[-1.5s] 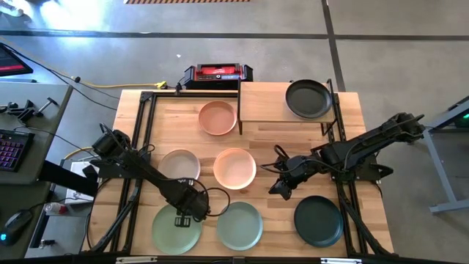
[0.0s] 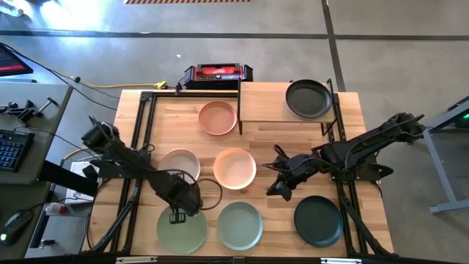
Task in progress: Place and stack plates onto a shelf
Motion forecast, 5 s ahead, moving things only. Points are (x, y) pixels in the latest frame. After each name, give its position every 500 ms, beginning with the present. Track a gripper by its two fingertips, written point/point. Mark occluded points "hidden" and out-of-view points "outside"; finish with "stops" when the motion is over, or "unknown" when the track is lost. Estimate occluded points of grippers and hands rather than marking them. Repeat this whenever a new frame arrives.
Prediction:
light green plate: (182, 229) (192, 209) (203, 190) (212, 169) (214, 145) (216, 126) (217, 126) (218, 127) (219, 127) (225, 128) (246, 122)
robot's left gripper: (180, 202)/(180, 202) (178, 188)/(178, 188) (185, 171)/(185, 171) (195, 147)/(195, 147) (195, 119)/(195, 119) (192, 109)/(192, 109) (195, 109)/(195, 109) (196, 108)/(196, 109) (197, 114)/(199, 116) stops
robot's right gripper: (267, 194)/(268, 192) (265, 189)/(265, 187) (253, 170)/(254, 166) (246, 142)/(246, 136) (255, 113)/(259, 108) (243, 123)/(247, 119) (238, 124)/(243, 120) (241, 119)/(241, 119) (241, 119)/(241, 119) (246, 120)/(246, 120) (271, 112)/(271, 112)

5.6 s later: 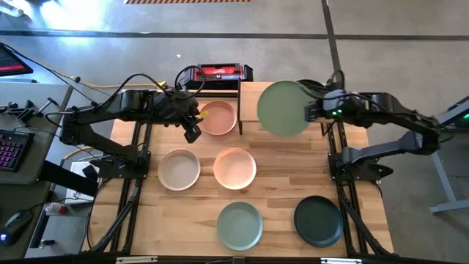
light green plate: (285, 109) (309, 100) (310, 95) (309, 93) (309, 94) stops
robot's left gripper: (199, 113)/(202, 118) (199, 110)/(202, 115) (197, 106)/(201, 111) (197, 106)/(201, 111) (197, 106)/(201, 111) (197, 106)/(201, 111) (197, 106)/(201, 111) (198, 107)/(201, 112) (199, 117)/(201, 122) (196, 127)/(198, 132) (196, 132)/(199, 137)
robot's right gripper: (311, 103)/(311, 103) (332, 105)/(332, 105) (331, 104)/(331, 104) (330, 104)/(330, 104) (327, 104)/(328, 105) (326, 104)/(329, 106) (325, 108)/(328, 110) (312, 120)/(316, 121) (304, 146)/(306, 147) (293, 173)/(295, 171) (296, 197)/(298, 194)

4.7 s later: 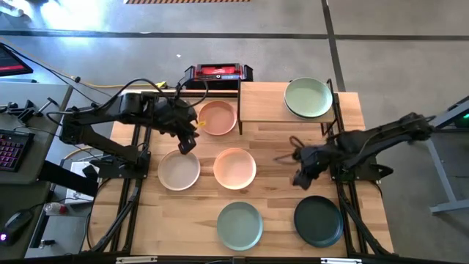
dark teal plate: (318, 221) (318, 221) (318, 221) (318, 221) (316, 225) (313, 229) (307, 227) (297, 220) (284, 195) (278, 149) (295, 98)
robot's left gripper: (196, 129)/(198, 134) (196, 134)/(199, 138) (202, 137)/(205, 141) (203, 139)/(207, 142) (203, 138)/(207, 142) (203, 138)/(207, 142) (203, 138)/(207, 142) (203, 137)/(207, 141) (203, 135)/(206, 140) (202, 126)/(205, 132) (200, 117)/(203, 122)
robot's right gripper: (293, 185)/(295, 183) (298, 202)/(299, 198) (301, 208)/(300, 203) (300, 205)/(298, 201) (300, 205)/(299, 201) (302, 206)/(302, 205) (303, 206)/(303, 206) (303, 197)/(303, 197) (299, 178)/(299, 178) (297, 137)/(297, 137) (320, 99)/(320, 99)

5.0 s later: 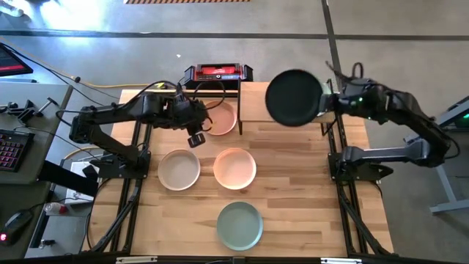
dark teal plate: (295, 98) (310, 84) (309, 85) (309, 88) (309, 91) (309, 94) stops
robot's left gripper: (200, 117)/(203, 122) (197, 108)/(199, 113) (196, 104)/(198, 110) (196, 104)/(198, 110) (196, 104)/(198, 109) (196, 104)/(198, 109) (196, 104)/(198, 109) (197, 107)/(199, 113) (199, 120)/(199, 126) (203, 127)/(203, 132) (208, 129)/(207, 134)
robot's right gripper: (320, 99)/(320, 99) (333, 90)/(333, 90) (332, 92)/(332, 92) (330, 95)/(330, 95) (330, 96)/(330, 96) (332, 98)/(332, 98) (330, 99)/(335, 101) (318, 109)/(323, 110) (303, 123)/(307, 123) (290, 132)/(293, 130) (290, 136)/(293, 133)

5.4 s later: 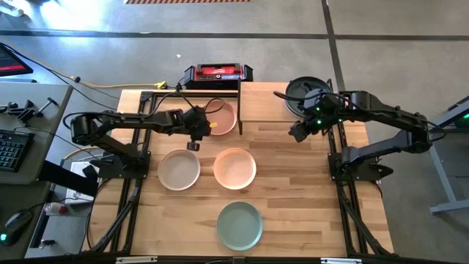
terracotta plate: (218, 118) (218, 118) (214, 111) (210, 104) (205, 97) (212, 73) (222, 59) (235, 70) (243, 82) (245, 86) (247, 88)
robot's left gripper: (207, 128)/(206, 133) (208, 130)/(207, 135) (208, 131)/(207, 136) (207, 134)/(207, 134) (204, 120)/(204, 120) (208, 90)/(208, 90) (217, 81)/(217, 81) (227, 92)/(227, 92) (233, 103)/(233, 103) (234, 105)/(234, 105) (235, 106)/(235, 106)
robot's right gripper: (290, 133)/(293, 131) (288, 133)/(291, 131) (287, 132)/(291, 130) (287, 132)/(291, 130) (287, 131)/(291, 129) (287, 128)/(291, 126) (274, 109)/(277, 107) (274, 90)/(278, 88) (270, 88)/(274, 87) stops

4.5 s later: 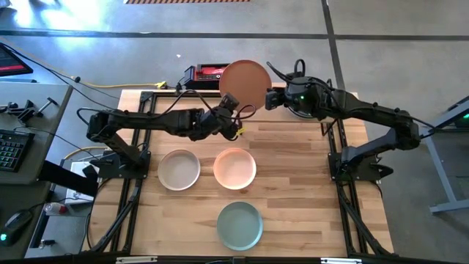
terracotta plate: (245, 87) (247, 88) (248, 88) (248, 87) (250, 85) (257, 79) (262, 78) (263, 83) (264, 88) (264, 92) (263, 96)
robot's left gripper: (233, 105)/(233, 105) (235, 106)/(235, 106) (235, 105)/(235, 106) (235, 106)/(234, 107) (235, 104)/(234, 106) (226, 95)/(226, 101) (215, 90)/(216, 95) (198, 89)/(201, 95) (196, 92)/(199, 98) stops
robot's right gripper: (268, 89)/(273, 88) (268, 89)/(272, 88) (270, 88)/(270, 88) (270, 87)/(270, 87) (271, 87)/(271, 87) (276, 82)/(276, 82) (286, 79)/(286, 79) (284, 92)/(284, 92) (280, 97)/(280, 97) stops

